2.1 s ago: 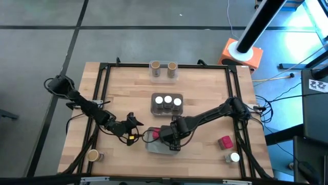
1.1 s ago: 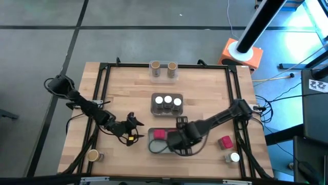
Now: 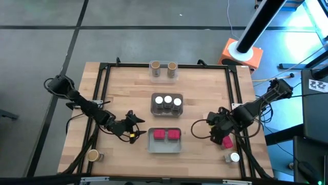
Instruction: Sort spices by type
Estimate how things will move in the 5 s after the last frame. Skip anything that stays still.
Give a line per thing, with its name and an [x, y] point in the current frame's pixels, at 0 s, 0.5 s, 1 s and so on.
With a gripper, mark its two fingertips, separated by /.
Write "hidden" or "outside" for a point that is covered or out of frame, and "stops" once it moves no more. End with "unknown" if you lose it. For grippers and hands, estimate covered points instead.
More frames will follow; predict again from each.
red spice tin: [225, 143] [225, 143] [226, 143] [229, 144] hidden hidden hidden [183, 139] [177, 140] [174, 141] [173, 143]
robot's right gripper: [210, 132]/[213, 124] [217, 133]/[222, 127] [223, 141]/[232, 132] [225, 148]/[234, 140] [224, 147]/[233, 140] [225, 146]/[230, 141] [213, 144]/[217, 138] [190, 142]/[191, 135] [179, 146]/[178, 137] stops

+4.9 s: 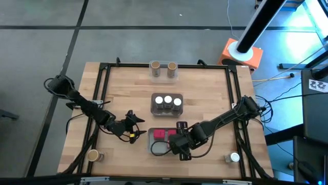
robot's right gripper: [177, 146]/[177, 137] [177, 145]/[177, 137] [177, 147]/[177, 137] [179, 148]/[179, 138] [189, 151]/[189, 140] [195, 148]/[199, 133] [210, 145]/[217, 132] [229, 145]/[240, 135] [228, 156]/[238, 147] [229, 161]/[239, 151] [229, 163]/[239, 153]

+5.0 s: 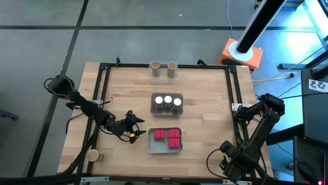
white-capped spice jar: [232, 158] [232, 158] hidden hidden hidden hidden [174, 114] [174, 111] [174, 109] hidden hidden
robot's left gripper: [145, 122]/[147, 131] [145, 122]/[147, 131] [145, 122]/[147, 131] [145, 122]/[147, 131] [145, 122]/[147, 131] [145, 122]/[147, 131] [145, 119]/[147, 129] [146, 115]/[149, 124] stops
robot's right gripper: [229, 163]/[239, 154] [228, 164]/[238, 156] [229, 162]/[235, 157] [226, 160]/[232, 155] [209, 150]/[213, 145] [191, 135]/[193, 128] [178, 119]/[179, 111] [179, 113]/[178, 106] stops

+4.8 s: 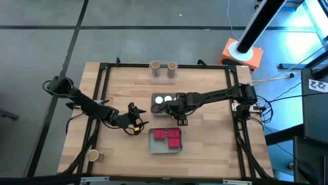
robot's left gripper: [147, 112]/[149, 122] [147, 113]/[149, 122] [147, 113]/[150, 122] [155, 106]/[157, 117] [151, 112]/[150, 125] [134, 128]/[132, 141] [116, 141]/[113, 155] [105, 146]/[104, 159] [97, 148]/[97, 161] stops
robot's right gripper: [178, 114]/[178, 107] [179, 114]/[178, 106] [184, 117]/[184, 105] [190, 119]/[193, 108] [189, 120]/[192, 109] [188, 119]/[191, 109] stops

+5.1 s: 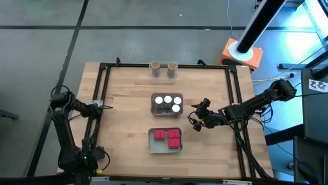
robot's left gripper: [96, 148]/[97, 160] [102, 147]/[103, 157] [116, 129]/[117, 139] [134, 105]/[135, 114] [146, 77]/[149, 86] [157, 68]/[160, 77] [159, 65]/[163, 72] [160, 68]/[163, 75] [161, 68]/[164, 77] [161, 65]/[163, 74] [153, 77]/[154, 80]

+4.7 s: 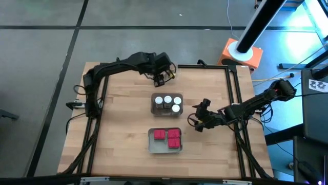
robot's left gripper: [159, 66]/[161, 74] [146, 81]/[146, 82] [134, 88]/[135, 89] [134, 97]/[134, 98] [130, 98]/[130, 99] stops
robot's right gripper: [189, 117]/[192, 107] [188, 111]/[188, 111] [197, 102]/[197, 101] [204, 102]/[204, 101] stops

